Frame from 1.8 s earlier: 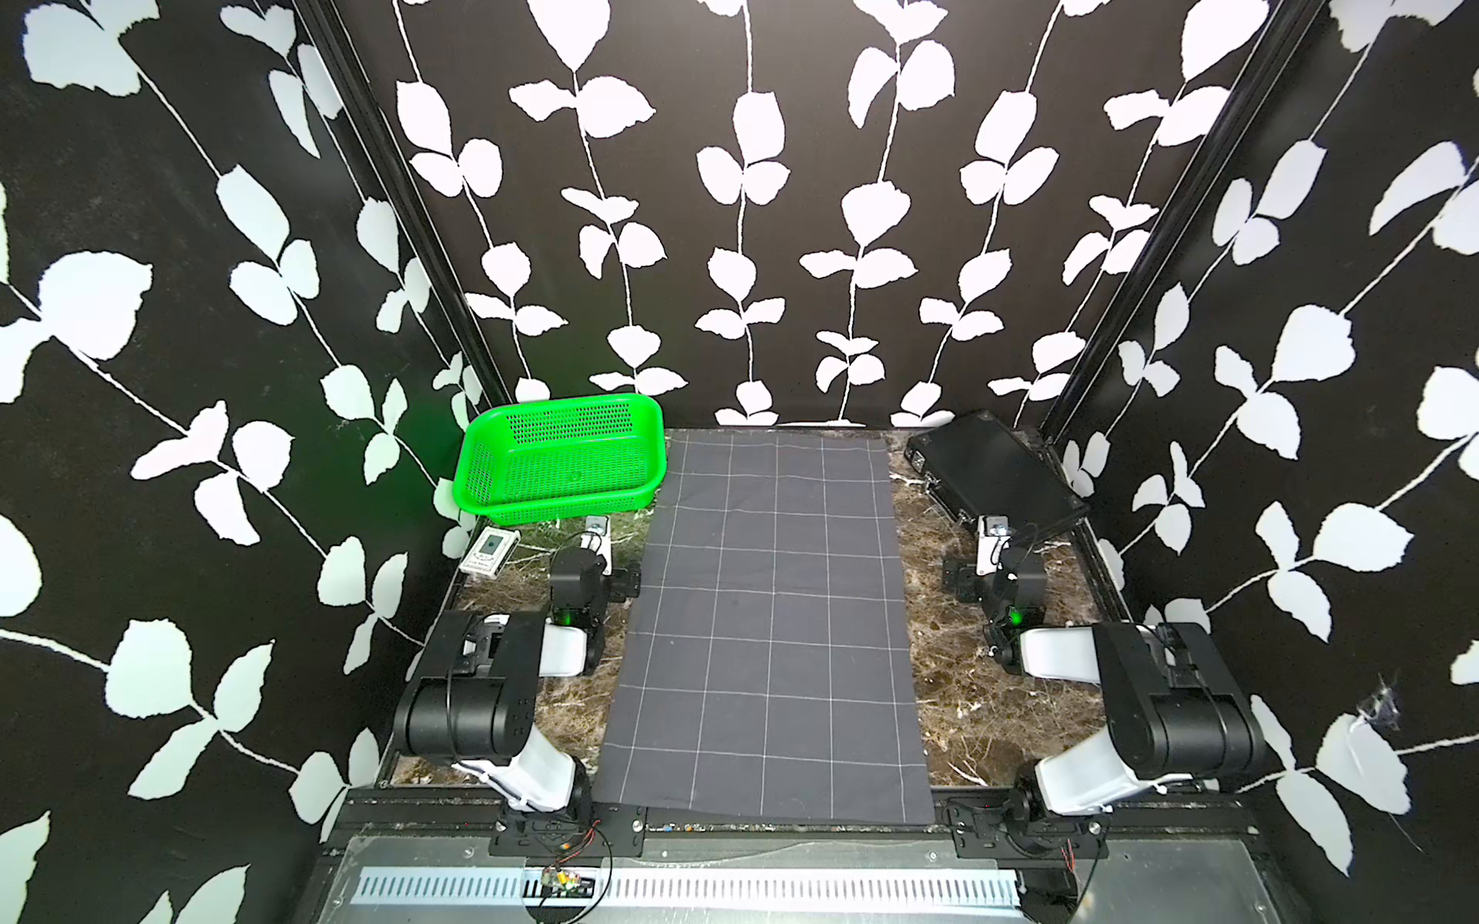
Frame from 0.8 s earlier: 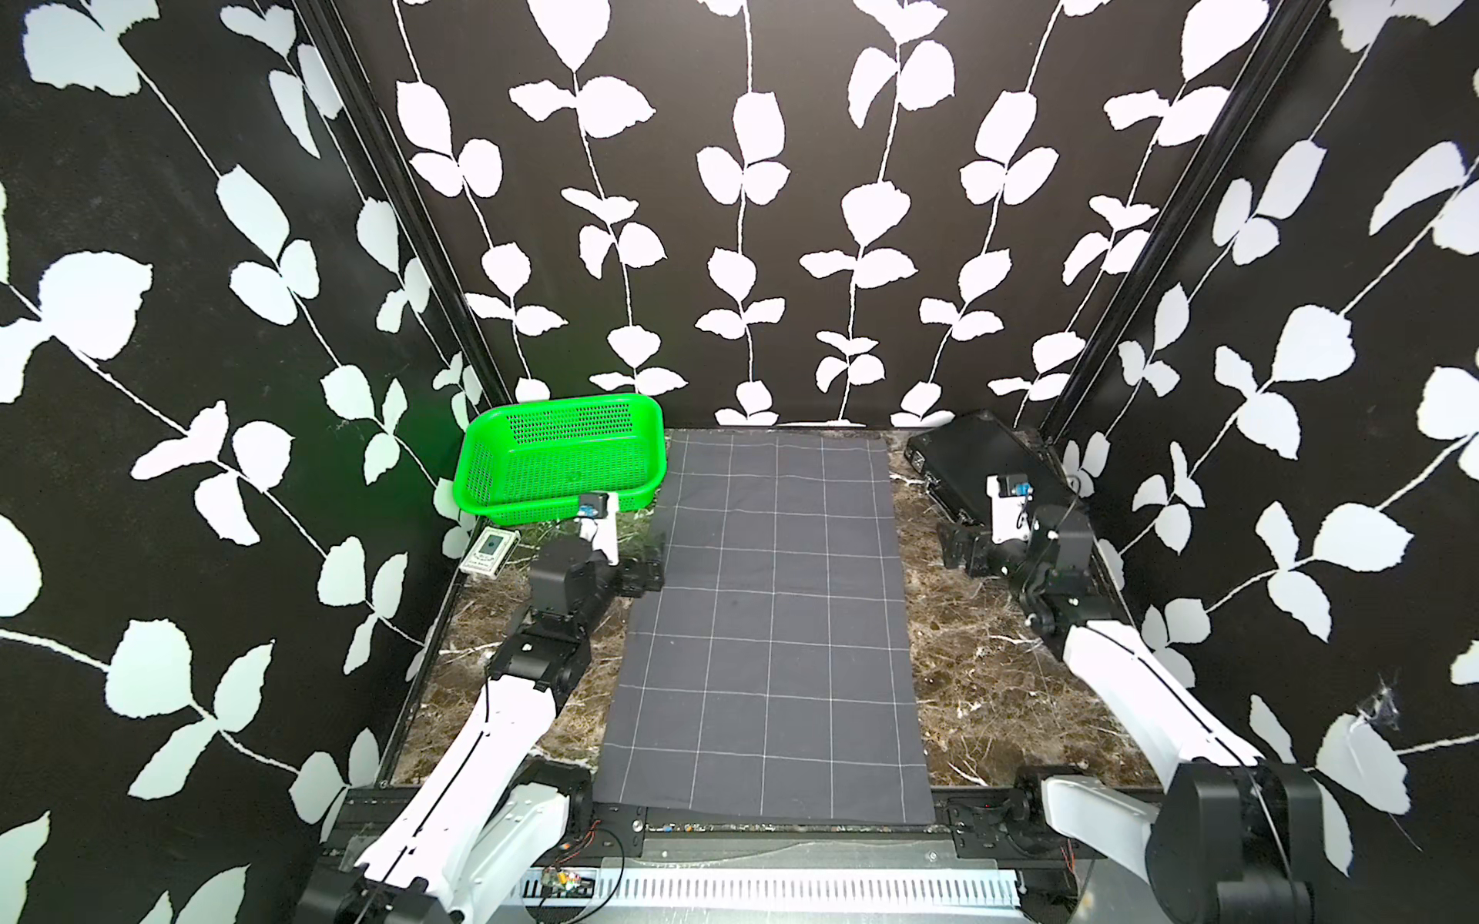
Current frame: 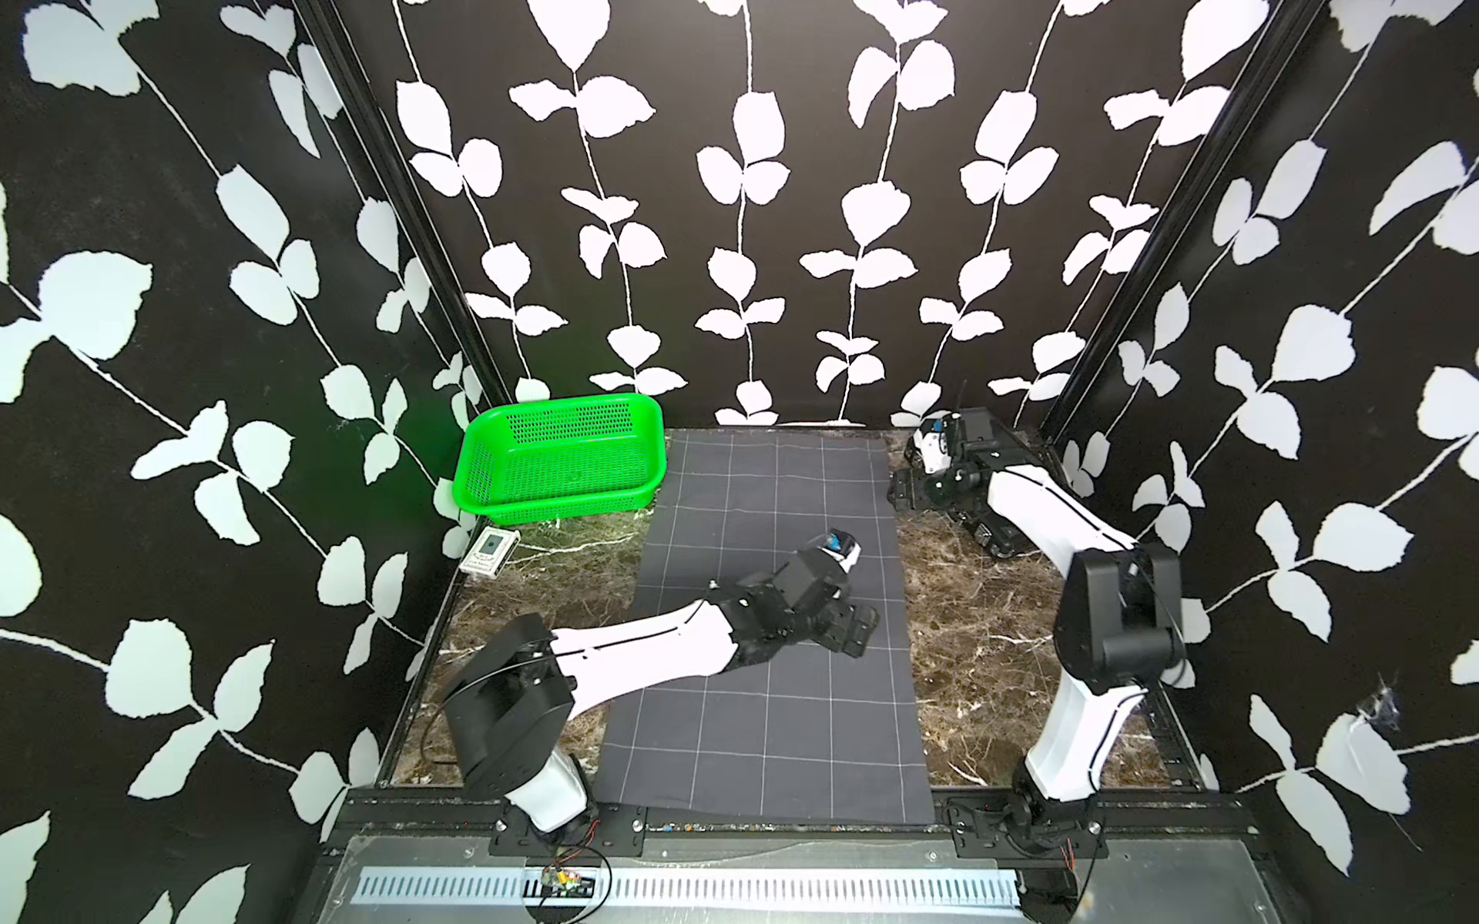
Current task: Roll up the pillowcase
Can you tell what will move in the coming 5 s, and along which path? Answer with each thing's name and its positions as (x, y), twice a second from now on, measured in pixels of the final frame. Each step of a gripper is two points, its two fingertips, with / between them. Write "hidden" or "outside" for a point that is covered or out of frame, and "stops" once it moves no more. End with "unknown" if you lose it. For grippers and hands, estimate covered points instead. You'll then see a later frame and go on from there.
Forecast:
dark grey checked pillowcase: (772, 624) (772, 624) (772, 624) (772, 624) (772, 624) (773, 623) (782, 621) (825, 617) (859, 619) (866, 622) (851, 628)
left gripper: (876, 619)/(860, 654) (929, 681)/(910, 716) (937, 699)/(920, 725) (943, 728)/(928, 748) (944, 752)/(931, 768) (936, 753)/(927, 764) (942, 749)/(933, 760) (968, 734)/(959, 745) (987, 710)/(977, 721) (978, 708)/(969, 719) (921, 715)/(911, 726)
right gripper: (892, 476)/(892, 506) (880, 469)/(883, 497) (871, 470)/(874, 497) (867, 472)/(871, 497) (866, 477)/(870, 496) (866, 482)/(868, 494) (878, 475)/(881, 486) (912, 437)/(914, 448) (925, 435)/(927, 447) (929, 433)/(931, 445) (888, 447)/(891, 459)

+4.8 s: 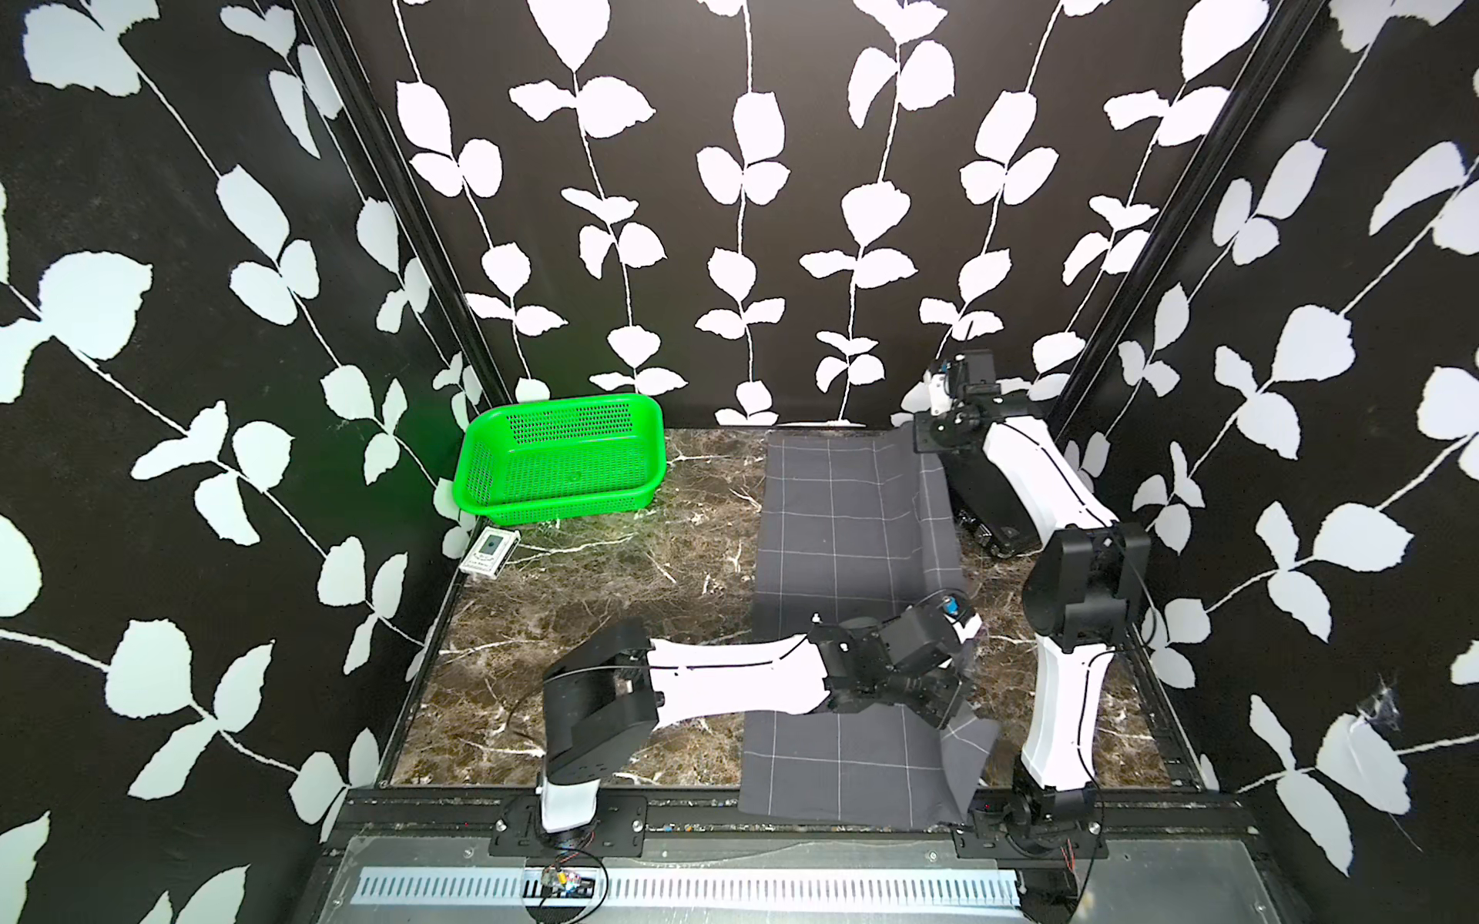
dark grey checked pillowcase: (862, 626) (834, 631) (830, 631) (825, 632) (820, 633) (816, 633) stops
left gripper: (952, 716)/(943, 728) (873, 714)/(864, 723) (839, 716)/(830, 728) (812, 716)/(802, 725) (786, 716)/(774, 723) (783, 716)/(772, 723) (795, 730)/(779, 735) (786, 735)/(767, 735) (776, 739)/(757, 735) (772, 733)/(753, 729) (770, 701)/(751, 699)
right gripper: (915, 439)/(917, 450) (848, 460)/(850, 471) (820, 462)/(823, 474) (809, 471)/(811, 483) (797, 480)/(800, 492) (795, 471)/(797, 483) (788, 469)/(790, 480) (778, 480)/(780, 491) (771, 474)/(774, 485) (760, 464)/(764, 476) (756, 462)/(761, 474)

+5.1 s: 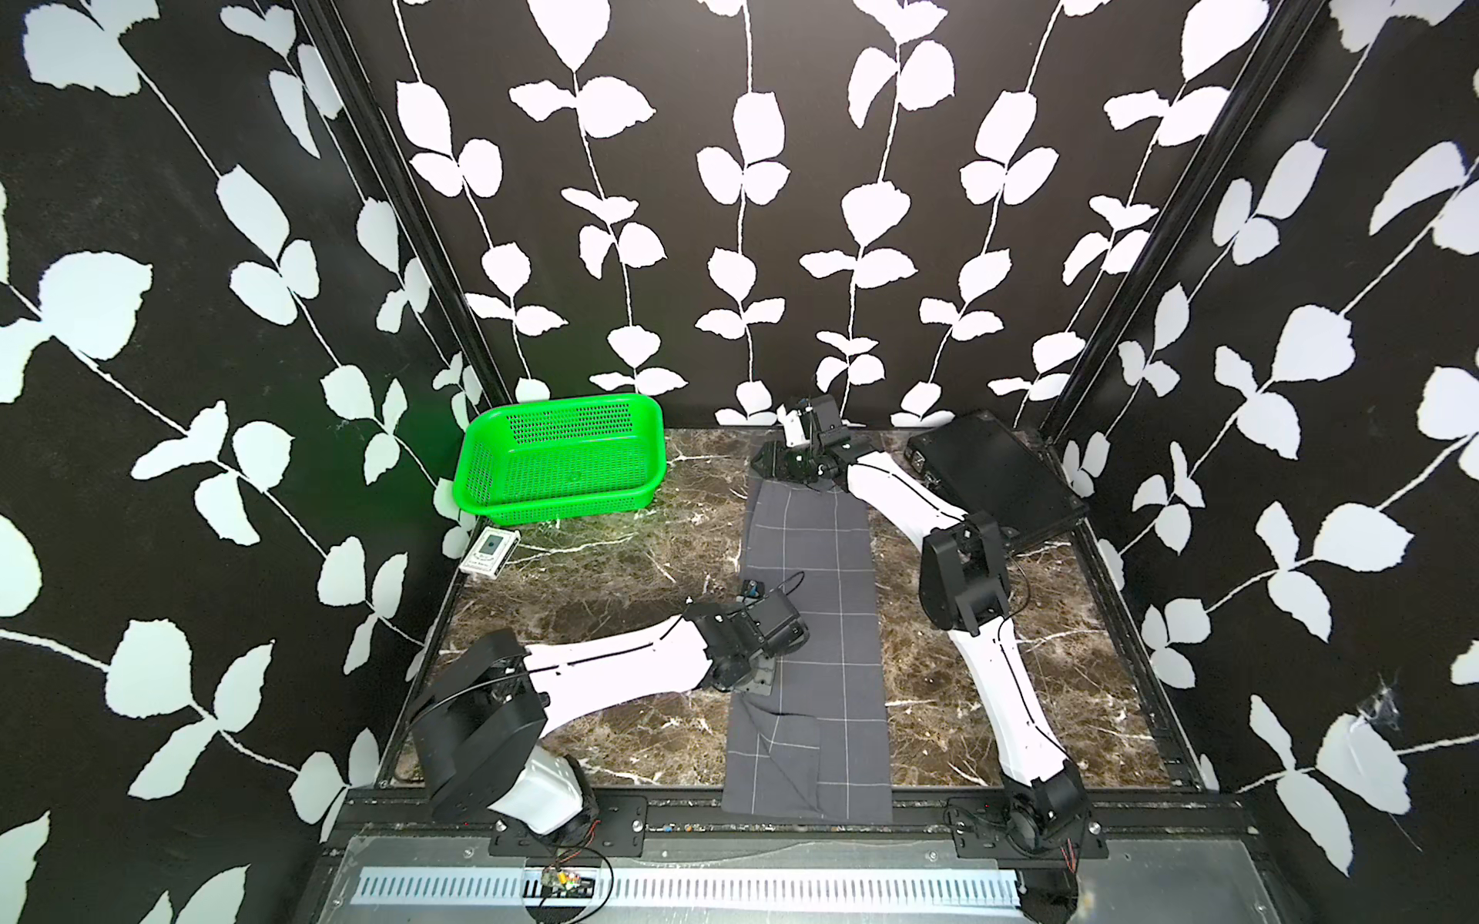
left gripper: (770, 693)/(751, 691) (767, 705)/(749, 700) (765, 704)/(746, 699) (791, 703)/(768, 698) (803, 734)/(781, 727) (769, 757)/(748, 749) (760, 755)/(739, 746) (783, 737)/(762, 730) (824, 751)/(803, 742) (822, 650)/(802, 642) (813, 546)/(793, 539)
right gripper: (756, 462)/(760, 474) (756, 474)/(760, 487) (798, 493)/(805, 511) (830, 584)/(839, 602) (838, 602)/(847, 620) (834, 608)/(841, 624) (834, 613)/(841, 627) (832, 620)/(839, 634) (856, 633)/(865, 647) (854, 624)/(863, 638) (848, 616)/(857, 630)

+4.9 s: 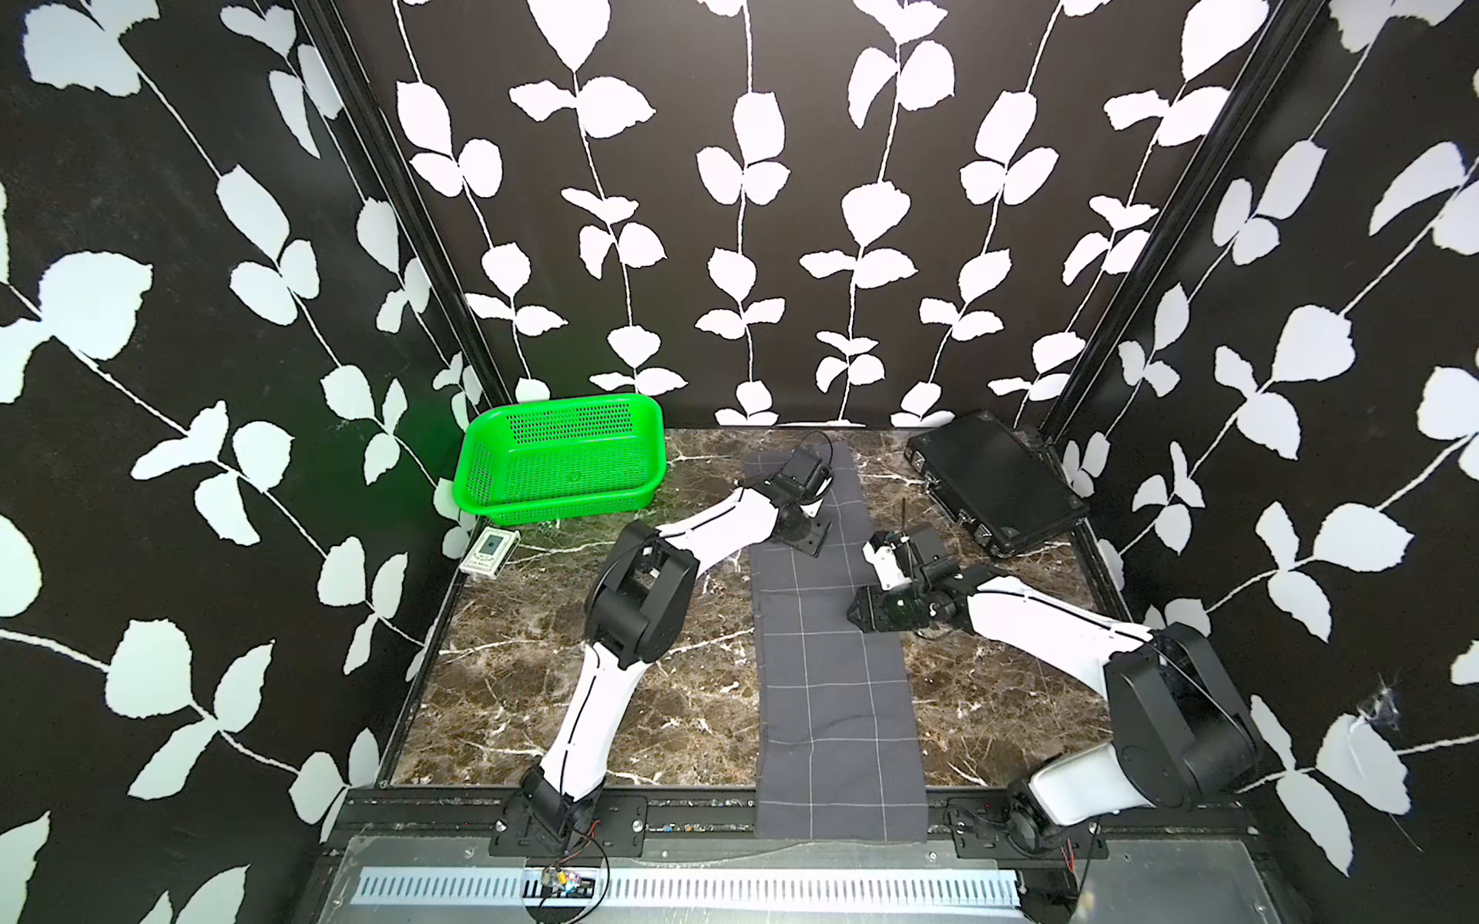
left gripper: (816, 554)/(795, 547) (807, 521)/(789, 517) (809, 515)/(795, 522) (809, 506)/(797, 515) (804, 494)/(790, 504) (792, 486)/(778, 497) (766, 463)/(756, 477) (761, 465)/(751, 479) (767, 485)/(758, 502) (801, 555)/(794, 572) (794, 571)/(787, 587)
right gripper: (848, 614)/(857, 628) (848, 620)/(857, 634) (848, 624)/(857, 638) (848, 624)/(857, 638) (846, 626)/(855, 638) (846, 626)/(855, 638) (844, 624)/(853, 636) (840, 607)/(849, 621) (825, 571)/(834, 585) (823, 540)/(832, 554) (819, 536)/(828, 550)

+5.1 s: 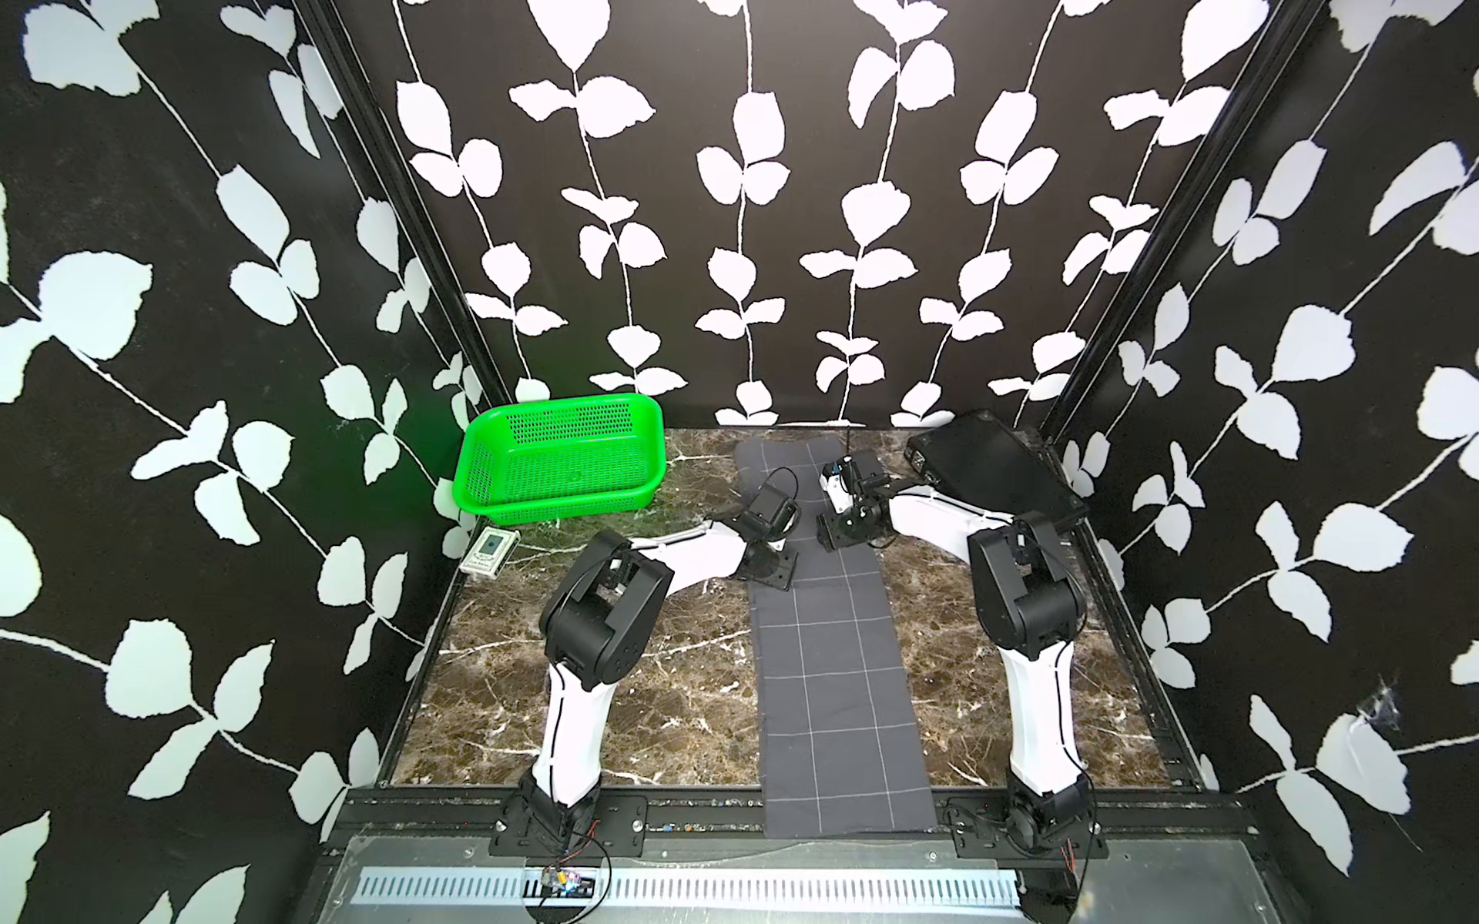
dark grey checked pillowcase: (827, 635) (793, 610) (772, 597) (770, 596) (770, 596) (770, 596) (770, 590) (770, 581) (770, 571) stops
left gripper: (793, 573)/(786, 589) (768, 540)/(761, 556) (753, 527)/(746, 543) (735, 540)/(728, 565) (710, 579)/(705, 621) (706, 614)/(704, 660) (704, 622)/(702, 669) (700, 623)/(697, 671) (695, 640)/(690, 686) (703, 653)/(699, 697) (720, 653)/(715, 689)
right gripper: (818, 536)/(827, 550) (806, 522)/(816, 536) (793, 572)/(813, 590) (773, 691)/(795, 711) (768, 768)/(781, 786) (770, 782)/(782, 797) (769, 757)/(790, 772) (768, 711)/(804, 730) (767, 680)/(806, 695) (767, 669)/(804, 680) (770, 662)/(805, 672)

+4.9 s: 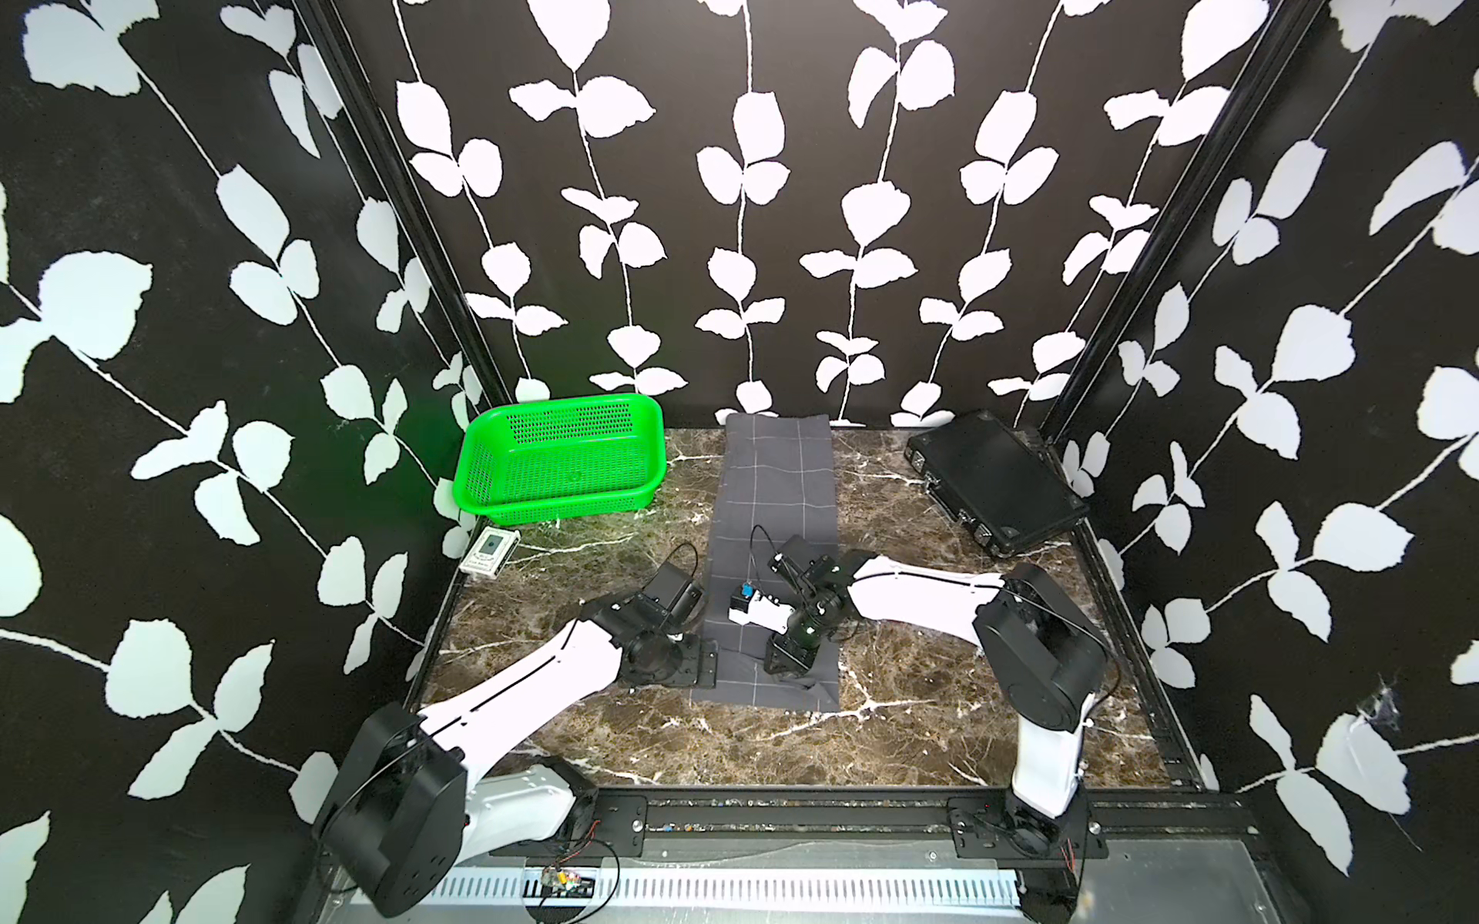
left gripper: (719, 651)/(714, 688) (723, 658)/(716, 691) (725, 633)/(723, 673) (724, 721)/(689, 737) (727, 749)/(694, 759) (725, 754)/(704, 761) (722, 733)/(708, 739) (721, 705)/(709, 711) (726, 686)/(715, 693) (730, 647)/(719, 654) (734, 637)/(712, 626)
right gripper: (767, 668)/(802, 677) (778, 648)/(813, 657) (815, 666)/(848, 682) (820, 665)/(850, 682) (820, 663)/(850, 681) (822, 658)/(854, 678) (826, 653)/(859, 676) (830, 649)/(864, 675) (828, 642)/(859, 664) (830, 628)/(860, 647) (828, 630)/(865, 650)

